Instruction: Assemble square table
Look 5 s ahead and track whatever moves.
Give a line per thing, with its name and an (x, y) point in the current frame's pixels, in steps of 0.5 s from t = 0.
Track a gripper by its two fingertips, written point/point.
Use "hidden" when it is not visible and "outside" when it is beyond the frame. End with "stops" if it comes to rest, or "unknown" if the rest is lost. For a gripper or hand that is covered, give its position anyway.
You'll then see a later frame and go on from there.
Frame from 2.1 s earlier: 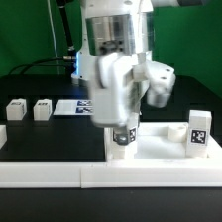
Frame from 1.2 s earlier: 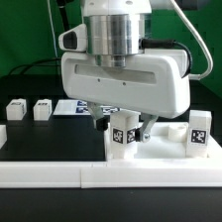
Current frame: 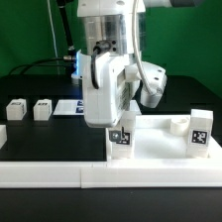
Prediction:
gripper: (120, 131)/(117, 139) (124, 131)/(115, 138) (132, 125)/(115, 140) (147, 96)/(132, 108) (146, 97)/(132, 110) (145, 97)/(134, 109) (136, 94)/(148, 102) (119, 100)/(150, 104) (113, 107)/(154, 108) (98, 115)/(139, 116) (90, 142)/(128, 144)

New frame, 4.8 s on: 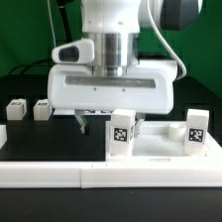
white square tabletop: (156, 147) (156, 147) (155, 147) (155, 147) (155, 147) (152, 146) (142, 141) (133, 138) (118, 135) (106, 133) (125, 140)
white tagged table leg: (122, 136) (121, 136) (119, 136) (118, 136) (117, 136) (118, 136) (122, 134) (128, 130) (132, 126) (135, 123) (157, 124)
white tagged table leg: (196, 136) (195, 136) (194, 137) (193, 137) (193, 137) (192, 135) (188, 128) (179, 121) (163, 114) (143, 109) (147, 111)
gripper: (90, 134)/(129, 136) (95, 144)/(126, 146) (103, 144)/(108, 145) (103, 144)/(107, 145) (103, 144)/(107, 145) (100, 144)/(104, 144) (96, 144)/(100, 144) (92, 144)/(96, 144) (89, 144)/(92, 143) (96, 147)/(97, 146) (116, 150)/(116, 149)

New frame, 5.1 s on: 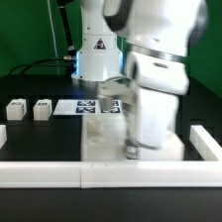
white square tabletop: (130, 141) (133, 143) (139, 141) (131, 137) (111, 132) (103, 134) (106, 140) (115, 145) (135, 148) (142, 147) (144, 147)
white tagged table leg: (163, 125) (173, 122) (181, 121) (174, 116) (155, 109) (144, 108) (140, 111) (145, 114) (161, 117) (167, 116) (167, 117)
white tagged table leg: (149, 112) (139, 110) (141, 107) (132, 101) (107, 95) (89, 98) (81, 106) (83, 112) (100, 117) (106, 116) (106, 116)
gripper: (130, 154)/(130, 153) (147, 161)/(145, 159) (163, 158)/(161, 156) (158, 157)/(155, 155) (154, 148)/(151, 146) (137, 150)/(133, 148) (148, 149)/(144, 148) (154, 148)/(150, 147) (176, 149)/(172, 149) (191, 149)/(186, 149) (190, 149)/(182, 147)

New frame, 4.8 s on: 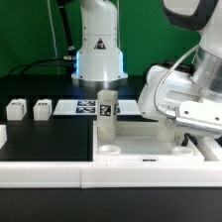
gripper: (189, 148)/(185, 147) (189, 150)/(164, 144) (189, 151)/(153, 143) (191, 142)/(153, 133) (151, 76)/(111, 60) (103, 86)/(67, 68) (79, 89)/(56, 69) (38, 89)/(38, 69) (34, 88)/(45, 70) (27, 90)/(53, 81) (26, 93)/(55, 86)

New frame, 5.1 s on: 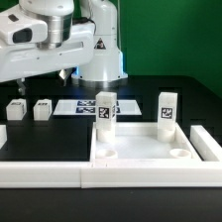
white tagged table leg: (43, 110) (43, 110) (43, 110) (44, 110) (45, 110) (46, 110) (46, 103) (45, 87) (45, 73) (72, 64) (100, 54)
gripper: (26, 93)/(56, 86) (29, 97)/(61, 93) (37, 101)/(68, 95) (30, 104)/(60, 102) (28, 108)/(57, 106) (38, 108)/(51, 106) (39, 108)/(52, 106) (35, 72)/(49, 69) (34, 69)/(49, 66) (72, 38)/(89, 37) (74, 37)/(92, 37)

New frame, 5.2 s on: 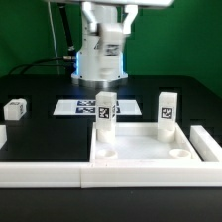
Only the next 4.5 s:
white tagged table leg: (111, 51) (159, 61) (180, 90) (181, 117) (186, 124) (189, 123) (187, 124) (184, 127) (183, 134) (181, 134)
gripper: (89, 37)/(107, 37) (171, 48)/(191, 48) (166, 88)/(185, 87) (172, 108)/(190, 107) (174, 111)/(192, 110) (180, 110)/(198, 109) (173, 104)/(191, 103) (173, 113)/(191, 112) (171, 120)/(189, 119) (170, 120)/(193, 119)

